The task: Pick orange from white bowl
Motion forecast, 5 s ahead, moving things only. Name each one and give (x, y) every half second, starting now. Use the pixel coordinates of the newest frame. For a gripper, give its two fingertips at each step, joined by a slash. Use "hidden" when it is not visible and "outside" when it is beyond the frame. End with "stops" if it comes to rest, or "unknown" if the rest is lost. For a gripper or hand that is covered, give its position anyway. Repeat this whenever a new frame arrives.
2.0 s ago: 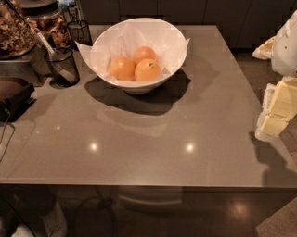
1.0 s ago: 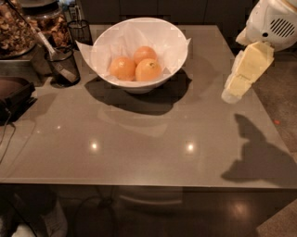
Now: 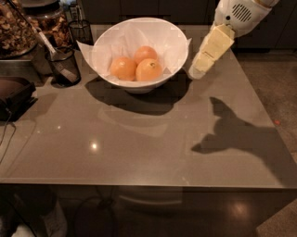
robot gripper with yellow fingers: (194, 75)/(208, 33) (178, 68)/(194, 31) (165, 64)/(184, 31) (147, 60)/(171, 33) (131, 58)/(162, 37) (132, 59)/(164, 39) (131, 60)/(163, 41) (129, 66)/(158, 45) (132, 69)/(157, 49) (135, 72)/(157, 53) (135, 76)/(157, 56)

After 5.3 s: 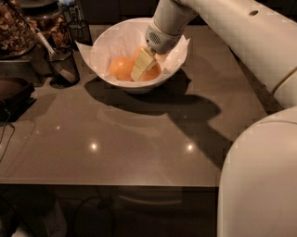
orange: (148, 71) (148, 71) (148, 71) (148, 71) (149, 70) (150, 70) (152, 66) (152, 65) (150, 59) (147, 52) (146, 52)
robot gripper with yellow fingers: (135, 78)/(157, 58) (135, 80)/(157, 60) (135, 82)/(158, 62) (136, 82)/(158, 64) (141, 81)/(155, 66) (141, 80)/(154, 65) (144, 77)/(156, 63) (145, 76)/(157, 62) (142, 72)/(155, 57) (140, 68)/(152, 52) (138, 69)/(151, 53)

